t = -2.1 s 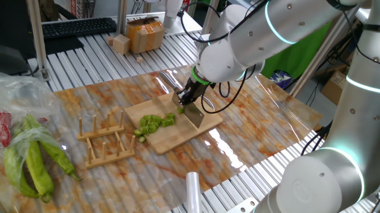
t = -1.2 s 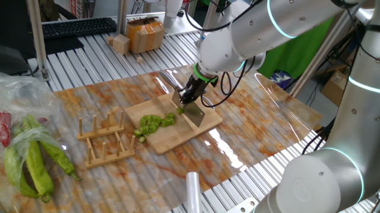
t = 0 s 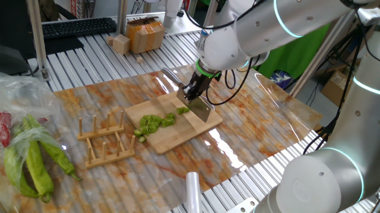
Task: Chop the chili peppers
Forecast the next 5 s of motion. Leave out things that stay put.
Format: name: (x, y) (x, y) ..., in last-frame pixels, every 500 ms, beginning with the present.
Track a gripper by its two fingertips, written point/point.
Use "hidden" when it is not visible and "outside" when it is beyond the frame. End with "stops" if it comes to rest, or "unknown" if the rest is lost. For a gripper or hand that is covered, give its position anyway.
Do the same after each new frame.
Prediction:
steel cleaver: (189, 99) (190, 101) (189, 104) (188, 104) (189, 100) (188, 96) (179, 91) (170, 91) (158, 96) (149, 100) (148, 102)
gripper: (188, 102)/(188, 102) (188, 104)/(188, 104) (186, 107)/(187, 107) (186, 107)/(186, 107) (184, 105)/(184, 105) (186, 97)/(186, 97) (180, 95)/(180, 95) (167, 94)/(167, 94) (155, 99)/(155, 99) (146, 106)/(146, 106) (145, 107)/(145, 107)

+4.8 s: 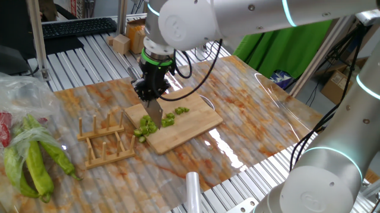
steel cleaver: (148, 102) (148, 103) (148, 103) (147, 102) (148, 102) (147, 102) (139, 105) (130, 108) (123, 111) (120, 117) (119, 121)
gripper: (146, 106)/(146, 106) (146, 107)/(146, 107) (145, 107)/(145, 107) (145, 107)/(145, 107) (145, 107)/(146, 107) (145, 107)/(145, 107) (132, 111)/(132, 111) (125, 112)/(125, 112) (119, 115)/(120, 115) (116, 120)/(117, 120) (115, 124)/(116, 124)

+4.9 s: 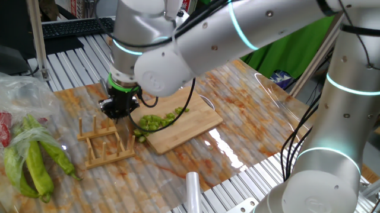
gripper: (115, 123)/(116, 123) (115, 126)/(116, 126) (115, 127)/(116, 127) (115, 128)/(115, 128) (115, 129)/(115, 129) (115, 130)/(115, 129) (113, 130)/(116, 129) (111, 127)/(116, 127) (111, 122)/(117, 122) (117, 114)/(122, 113) (128, 108)/(133, 107)

